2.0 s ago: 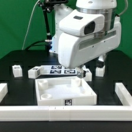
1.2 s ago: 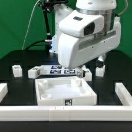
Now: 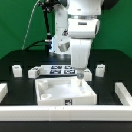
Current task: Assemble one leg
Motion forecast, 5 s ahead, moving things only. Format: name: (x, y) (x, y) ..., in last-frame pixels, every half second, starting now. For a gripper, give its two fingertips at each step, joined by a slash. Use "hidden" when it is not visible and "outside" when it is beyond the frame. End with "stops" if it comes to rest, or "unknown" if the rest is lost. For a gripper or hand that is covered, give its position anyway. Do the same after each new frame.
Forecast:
white square tabletop: (64, 91) (64, 91) (64, 91) (64, 91) (64, 91) (64, 91) (64, 92) (72, 94) (85, 96) (94, 97) (93, 97)
gripper: (81, 77)/(83, 69) (80, 78)/(80, 69) (74, 78)/(70, 70) (64, 82)/(59, 74) (66, 86)/(62, 78) (64, 83)/(63, 81) (63, 82)/(63, 82) (73, 83)/(72, 82) (91, 86)/(90, 85) (96, 86)/(95, 85) (96, 90)/(94, 82)

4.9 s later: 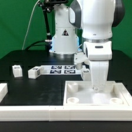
gripper: (96, 89)/(95, 83) (96, 91)/(94, 81) (94, 81)/(93, 73) (93, 77)/(93, 69) (90, 76)/(98, 69) (91, 74)/(107, 71) (91, 73)/(109, 71) (90, 69)/(107, 70) (89, 68)/(106, 69) (91, 66)/(107, 67) (92, 64)/(109, 64)

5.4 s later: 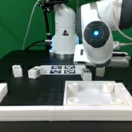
white table leg with tags: (100, 70) (100, 70) (101, 70) (101, 67) (103, 57) (104, 57) (103, 58) (103, 60) (104, 62) (105, 63) (105, 67)
gripper: (93, 66)/(110, 67) (94, 69)/(110, 69) (99, 69)/(106, 69) (99, 69)/(106, 69) (100, 56)/(107, 56) (101, 56)/(109, 56) (100, 58)/(108, 57) (99, 60)/(108, 59) (99, 60)/(108, 59) (99, 62)/(108, 61) (101, 66)/(111, 65)

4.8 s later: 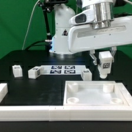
white table leg with tags: (105, 64) (106, 70) (100, 71) (111, 77) (120, 82) (117, 87) (116, 88) stops
gripper: (99, 64)/(109, 63) (100, 70)/(110, 68) (93, 71)/(104, 69) (103, 76)/(113, 74) (112, 82)/(122, 80) (110, 87)/(120, 85) (109, 89)/(119, 88) (103, 90)/(124, 87) (103, 88)/(126, 85) (104, 83)/(127, 79) (103, 83)/(126, 77)

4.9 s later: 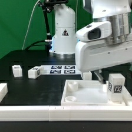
white table leg with tags: (116, 88) (116, 88) (116, 88) (116, 88) (114, 88) (115, 88) (117, 88) (118, 89) (118, 89) (119, 89) (116, 89)
gripper: (106, 83)/(129, 78) (101, 84)/(124, 78) (101, 84)/(126, 80) (101, 84)/(125, 80) (107, 83)/(119, 81) (109, 83)/(121, 82) (112, 82)/(122, 84) (112, 81)/(123, 85) (111, 82)/outside (108, 83)/outside (110, 85)/(126, 83)

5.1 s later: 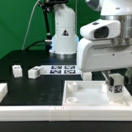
white table leg with tags: (116, 88) (117, 89) (118, 89) (118, 89) stops
gripper: (111, 85)/(125, 83) (112, 85)/(124, 84) (111, 84)/(122, 86) (113, 83)/(118, 87) (110, 81)/(126, 88) (108, 83)/outside (105, 85)/(131, 85) (112, 85)/(125, 85) (112, 85)/(124, 85) (113, 84)/(122, 87) (115, 84)/(120, 88)

